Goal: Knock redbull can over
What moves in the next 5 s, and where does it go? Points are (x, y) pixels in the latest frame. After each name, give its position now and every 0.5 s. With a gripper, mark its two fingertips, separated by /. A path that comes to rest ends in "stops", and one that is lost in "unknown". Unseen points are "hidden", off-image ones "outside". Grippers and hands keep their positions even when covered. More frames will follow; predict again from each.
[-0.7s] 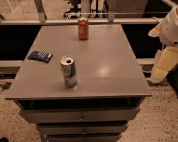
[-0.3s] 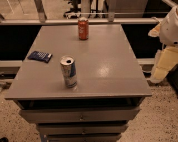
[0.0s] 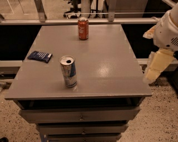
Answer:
silver and blue Red Bull can: (69, 72) (69, 72) (69, 72) (69, 72) (69, 72) (69, 72) (69, 69) (70, 65) (73, 58) (77, 52) (75, 53)
robot gripper: (148, 82)/(145, 79) (121, 86)/(119, 83) (104, 87)/(102, 84) (94, 86)/(93, 83) (80, 85)/(79, 82) (63, 83)/(63, 80) (59, 78)/(58, 75) (60, 70)/(59, 67) (63, 65)/(62, 62) (67, 65)/(66, 62) (75, 70)/(74, 67)

